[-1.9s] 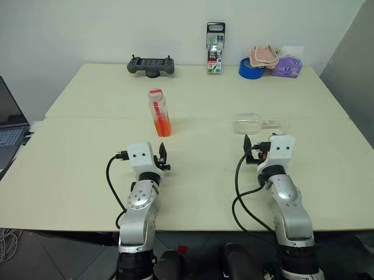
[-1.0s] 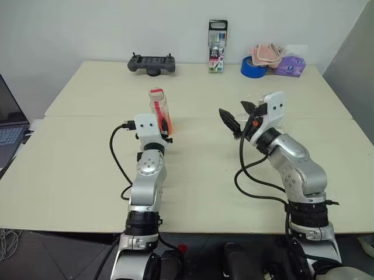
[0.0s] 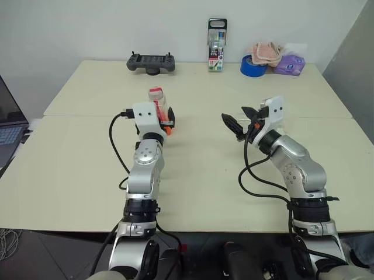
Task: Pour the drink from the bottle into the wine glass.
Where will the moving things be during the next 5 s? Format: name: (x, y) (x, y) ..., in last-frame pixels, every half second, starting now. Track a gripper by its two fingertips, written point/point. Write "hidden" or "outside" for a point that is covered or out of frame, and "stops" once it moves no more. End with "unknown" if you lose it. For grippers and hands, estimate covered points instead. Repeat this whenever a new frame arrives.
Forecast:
clear bottle of orange drink: (160, 113) (160, 113) (182, 127) (204, 142) (217, 151) (219, 158) (230, 171) (225, 161) (223, 156) stops
clear bottle cap with red tape: (155, 93) (155, 93) (180, 107) (205, 121) (221, 130) (223, 138) (235, 152) (229, 140) (226, 135) (227, 135) (229, 137)
left gripper: (146, 108)/(171, 106) (149, 99)/(174, 97) (176, 112)/(195, 117) (203, 125)/(216, 137) (218, 134)/(228, 149) (221, 141)/(231, 157) (232, 153)/(242, 172) (226, 144)/(235, 160) (223, 140)/(232, 155) (224, 139)/(233, 153) (225, 141)/(236, 157)
right gripper: (221, 113)/(241, 107) (219, 116)/(239, 109) (220, 125)/(238, 112) (221, 134)/(237, 114) (214, 138)/(229, 117) (215, 142)/(223, 127) (230, 161)/(230, 139) (214, 148)/(224, 120) (209, 142)/(229, 120) (213, 135)/(228, 122) (221, 142)/(222, 127)

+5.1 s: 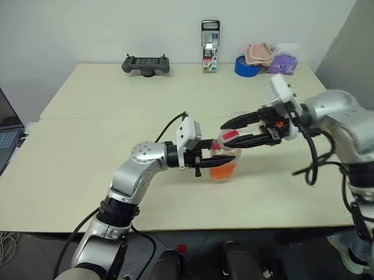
clear bottle of orange drink: (225, 158) (224, 159) (223, 153) (228, 148) (221, 146) (218, 146) (220, 145) (224, 143) (231, 152) (230, 146) (231, 145)
clear bottle cap with red tape: (229, 138) (228, 138) (228, 133) (233, 128) (227, 127) (224, 129) (226, 126) (228, 124) (236, 131) (233, 125) (235, 124)
left gripper: (226, 142)/(236, 157) (225, 142)/(236, 157) (223, 138)/(234, 152) (228, 134)/(237, 149) (222, 133)/(231, 147) (220, 134)/(229, 148) (221, 131)/(231, 145) (224, 129)/(233, 143) (231, 137)/(243, 152) (229, 131)/(240, 145) (230, 129)/(240, 144)
right gripper: (223, 145)/(220, 128) (226, 145)/(217, 116) (228, 134)/(240, 102) (215, 124)/(241, 106) (214, 123)/(233, 113) (223, 117)/(236, 117) (220, 117)/(231, 110) (219, 123)/(234, 113) (227, 140)/(237, 122) (218, 146)/(214, 121) (219, 149)/(220, 118)

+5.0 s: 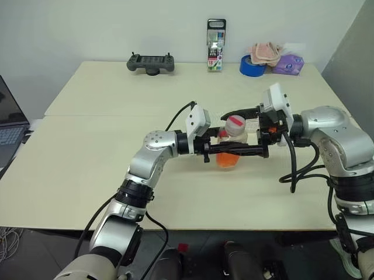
clear bottle of orange drink: (231, 145) (231, 143) (230, 142) (229, 139) (229, 137) (227, 136) (226, 136) (225, 134) (219, 127) (195, 120) (153, 117)
clear bottle cap with red tape: (235, 124) (235, 121) (234, 121) (233, 118) (234, 116) (231, 116) (242, 110) (290, 105) (299, 159) (295, 169) hidden
left gripper: (230, 129)/(240, 144) (230, 128)/(240, 142) (229, 127)/(238, 141) (228, 124)/(237, 138) (228, 122)/(237, 136) (227, 122)/(236, 136) (225, 121)/(236, 135) (224, 119)/(236, 132) (217, 113)/(229, 125) (189, 107)/(204, 115) (142, 104)/(159, 108)
right gripper: (219, 149)/(220, 118) (215, 142)/(220, 114) (219, 135)/(228, 109) (217, 128)/(236, 106) (217, 113)/(243, 108) (220, 114)/(240, 109) (231, 110)/(247, 102) (279, 104)/(295, 97) (288, 148)/(308, 146) (256, 147)/(281, 140) (196, 148)/(216, 130)

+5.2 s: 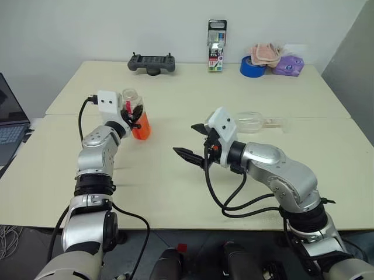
clear wine glass: (257, 123) (257, 123) (257, 123) (257, 123) (257, 123) (247, 108) (219, 98) (196, 124) (193, 132) stops
left gripper: (123, 103)/(141, 104) (120, 112)/(146, 114) (138, 137)/(162, 143) (167, 159)/(184, 171) (179, 160)/(195, 174) (171, 159)/(188, 173) (153, 152)/(171, 167) (141, 146)/(162, 160) (139, 145)/(160, 158) (123, 140)/(146, 150) (112, 128)/(137, 136)
right gripper: (172, 148)/(191, 127) (188, 144)/(205, 123) (230, 138)/(242, 121) (265, 133)/(270, 117) (266, 129)/(268, 114) (252, 117)/(253, 112) (217, 115)/(223, 112) (193, 136)/(200, 135) (190, 147)/(199, 143) (197, 162)/(209, 149) (217, 149)/(228, 125)

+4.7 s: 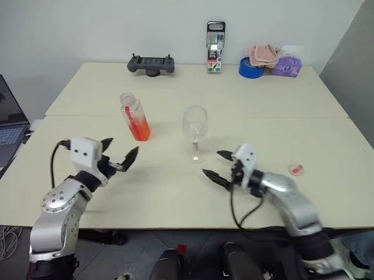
clear bottle of orange drink: (135, 118) (135, 118) (135, 118) (135, 118) (140, 113) (152, 101) (164, 90) (174, 92) (176, 88) (176, 84) (176, 84)
left gripper: (113, 138)/(138, 146) (111, 121)/(137, 129) (114, 112)/(142, 118) (118, 107)/(146, 110) (126, 100)/(154, 103) (145, 88)/(168, 97) (163, 76)/(181, 90) (185, 79)/(189, 98) (192, 78)/(189, 100) stops
right gripper: (202, 169)/(216, 152) (227, 135)/(236, 106) (235, 125)/(242, 92) (233, 125)/(241, 93) (233, 128)/(242, 98) (234, 139)/(247, 111) (236, 149)/(252, 124) (234, 151)/(253, 127) (232, 150)/(251, 126) stops

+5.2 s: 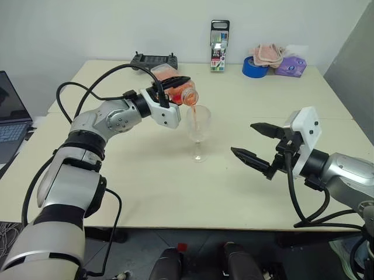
clear bottle of orange drink: (176, 85) (177, 85) (177, 85) (176, 83) (177, 81) (177, 81) (169, 87) (150, 101) (131, 114) (123, 119) (122, 122)
left gripper: (191, 78)/(185, 101) (193, 79)/(187, 102) (193, 80)/(187, 103) (193, 78)/(186, 101) (194, 75)/(187, 99) (194, 76)/(187, 99) (182, 80)/(179, 100) (151, 89)/(159, 101) (120, 98)/(139, 102) (108, 102)/(130, 105) (106, 107)/(130, 110)
right gripper: (230, 148)/(250, 125) (229, 147)/(249, 124) (228, 147)/(247, 123) (226, 146)/(246, 122) (225, 146)/(245, 122) (225, 147)/(244, 124) (221, 144)/(239, 120) (213, 136)/(229, 109) (204, 129)/(218, 99) (207, 127)/(219, 97) (213, 127)/(225, 98)

